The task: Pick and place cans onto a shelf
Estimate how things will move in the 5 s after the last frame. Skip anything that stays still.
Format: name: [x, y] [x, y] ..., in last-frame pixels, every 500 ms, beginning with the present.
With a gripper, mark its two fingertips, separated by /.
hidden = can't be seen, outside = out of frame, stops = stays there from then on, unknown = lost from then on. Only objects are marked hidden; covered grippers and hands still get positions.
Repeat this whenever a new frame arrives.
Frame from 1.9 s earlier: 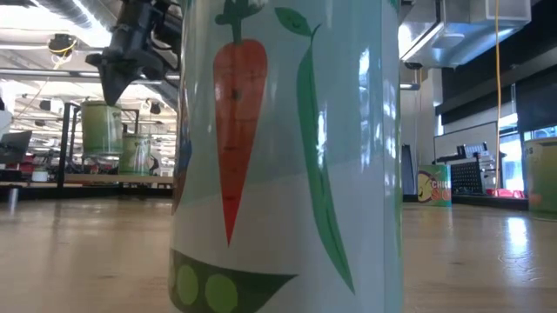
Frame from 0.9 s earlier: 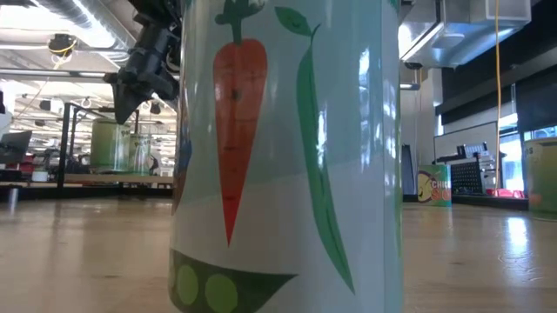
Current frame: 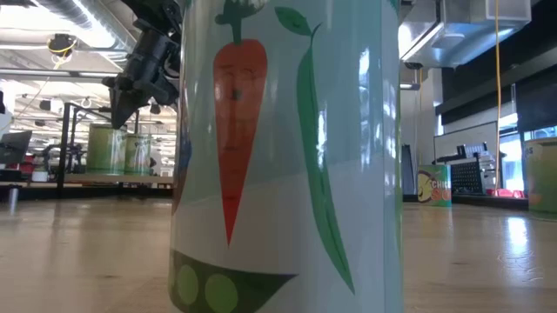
robot's left gripper: [117, 129]/[117, 129] [117, 128]/[118, 129] [115, 122]/[117, 122] [172, 63]/[174, 62] outside outside stops
robot's right gripper: outside outside outside outside outside [503, 27]/[504, 29] outside outside [552, 144]/[551, 146] [542, 154]/[542, 155] [541, 156]/[541, 156]

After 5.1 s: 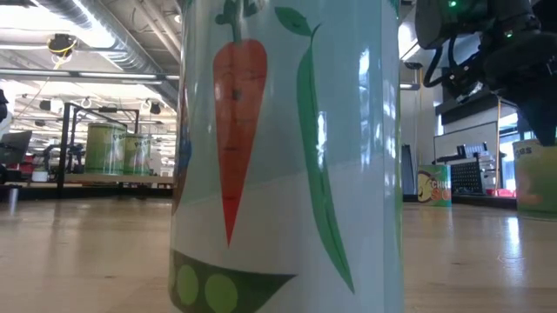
green and orange can: [542, 177] [483, 129] hidden hidden hidden hidden hidden hidden hidden hidden hidden
robot's right gripper: [540, 156]/[540, 156] [486, 106]/[486, 106] [395, 66]/[395, 66] [321, 71]/[321, 71] [307, 119]/[307, 119] [307, 144]/[307, 144] [300, 144]/[300, 144] [305, 156]/[305, 156] [304, 155]/[303, 155] [293, 109]/[292, 113] outside

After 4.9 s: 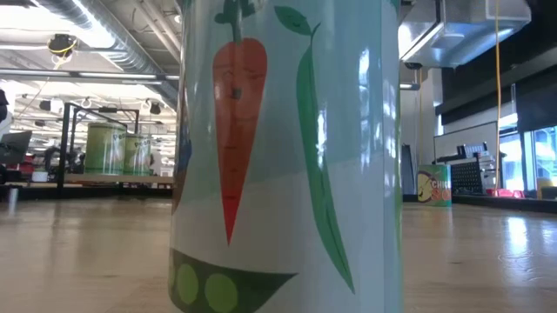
robot's left gripper: outside outside [302, 93]/[298, 91] [312, 129]/[309, 129] [315, 128]/[312, 128] [308, 142]/[305, 142] [311, 143]/[311, 143] [318, 112]/[318, 112] [287, 52]/[287, 52] [261, 50]/[261, 50] [248, 56]/[249, 56]
robot's right gripper: outside/[317, 4] outside outside stops

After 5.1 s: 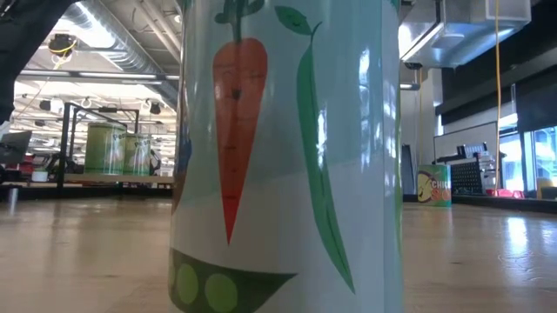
green and orange can: hidden hidden hidden hidden [183, 147] [178, 148] [178, 150] [179, 152] [178, 154] [164, 155] [169, 156]
robot's left gripper: [247, 59]/[247, 59] [238, 69]/[238, 69] [226, 88]/[226, 88] [203, 114]/[203, 114] [184, 126]/[184, 126] [179, 127]/[179, 127] [181, 128]/[181, 128] [182, 131]/[182, 131] [181, 133]/[181, 133] [167, 139]/[167, 139] [171, 138]/[171, 138]

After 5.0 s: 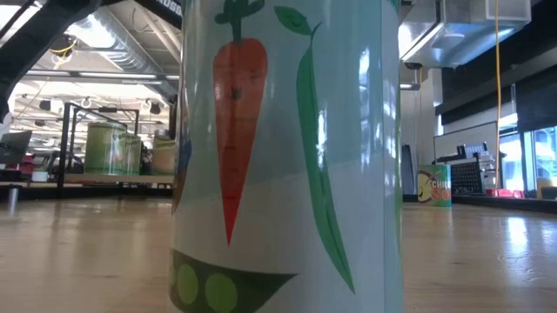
robot's left gripper: [171, 138]/[171, 138] [171, 138]/[171, 138] [170, 133]/[170, 133] [171, 132]/[171, 132] [173, 133]/[173, 133] [171, 132]/[172, 133] [194, 117]/[194, 117] [196, 137]/[196, 137] [183, 135]/[183, 135] [209, 96]/[209, 96] [192, 8]/[192, 8]

